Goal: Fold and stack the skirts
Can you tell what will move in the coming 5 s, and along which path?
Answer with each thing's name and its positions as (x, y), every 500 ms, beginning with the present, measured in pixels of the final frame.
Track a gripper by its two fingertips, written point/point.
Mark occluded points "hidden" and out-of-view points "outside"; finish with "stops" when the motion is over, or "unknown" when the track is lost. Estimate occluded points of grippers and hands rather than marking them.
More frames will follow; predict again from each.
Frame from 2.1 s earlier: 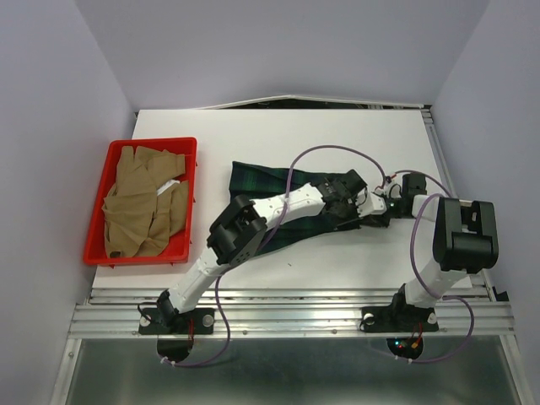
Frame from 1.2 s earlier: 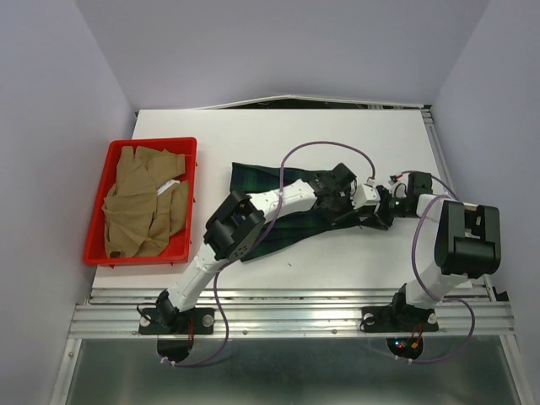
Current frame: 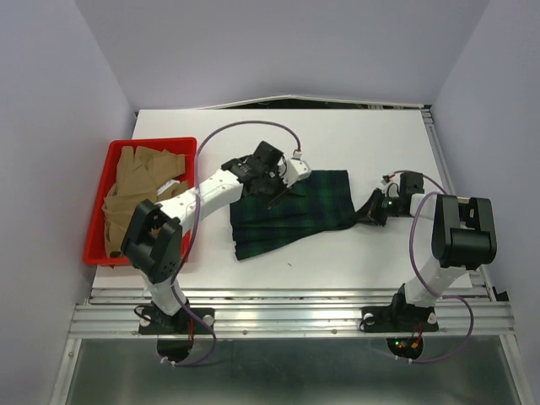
green plaid skirt: (289, 208) (291, 201) (293, 190) (296, 190) (300, 192) (302, 194) (297, 191) stops
robot's left gripper: (275, 200)/(279, 205) (261, 228)/(263, 231) (250, 200)/(251, 203) (253, 170)/(255, 177) (260, 152)/(267, 160) (283, 212)/(286, 214) (274, 210)/(277, 211) (259, 194)/(265, 218) (266, 222)/(259, 247) (297, 232)/(291, 254) (305, 235)/(304, 243)
robot's right gripper: (352, 219)/(352, 219) (353, 228)/(355, 229) (358, 146)/(369, 146) (334, 208)/(335, 208) (324, 220)/(333, 222) (321, 227)/(323, 228) (314, 246)/(315, 248) (310, 203)/(315, 203) (308, 219)/(313, 219) (305, 221)/(309, 222) (305, 223)/(309, 224)

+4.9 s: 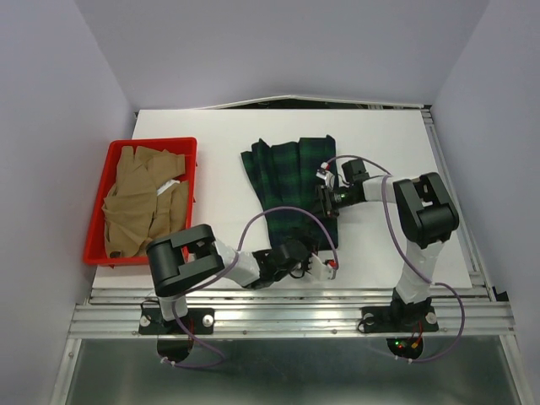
green plaid skirt: (295, 192) (293, 200) (289, 214) (285, 226) (284, 228) (283, 229) (284, 228) (288, 221) (289, 219) (289, 219) (331, 223)
robot's left gripper: (307, 229)/(305, 245) (296, 258)/(296, 258) (294, 273)/(294, 273) (305, 264)/(305, 264) (292, 216)/(292, 216) (283, 205)/(283, 205) (282, 210)/(282, 210) (287, 201)/(288, 203) (288, 169)/(292, 183) (232, 136)/(256, 154) (206, 156)/(233, 169)
robot's right gripper: (305, 223)/(309, 223) (298, 188)/(307, 187) (295, 180)/(306, 176) (294, 201)/(297, 199) (294, 214)/(295, 212) (294, 214)/(295, 212) (296, 211)/(300, 207) (320, 188)/(335, 182) (335, 165)/(350, 159) (289, 217)/(303, 208) (308, 214)/(325, 206)

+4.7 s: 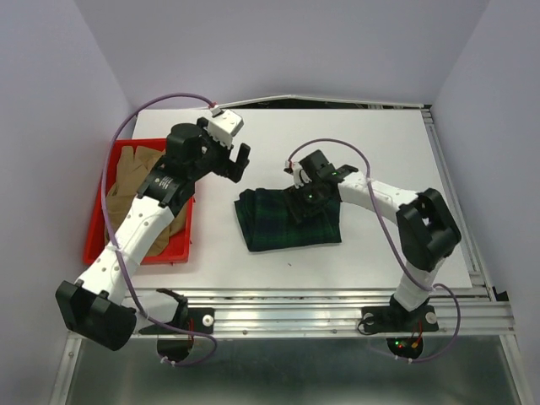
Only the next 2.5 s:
green plaid skirt: (289, 219) (351, 224) (405, 231) (410, 238) stops
robot's left gripper: (222, 144)/(248, 160) (203, 163)/(229, 175) (205, 171)/(230, 184) (207, 176)/(231, 189) (211, 168)/(236, 182) (212, 179)/(236, 190)
robot's right gripper: (291, 222)/(307, 213) (344, 208)/(364, 202) (411, 247)/(434, 240) (416, 251)/(438, 240) (408, 176)/(433, 168) (340, 207)/(360, 201)

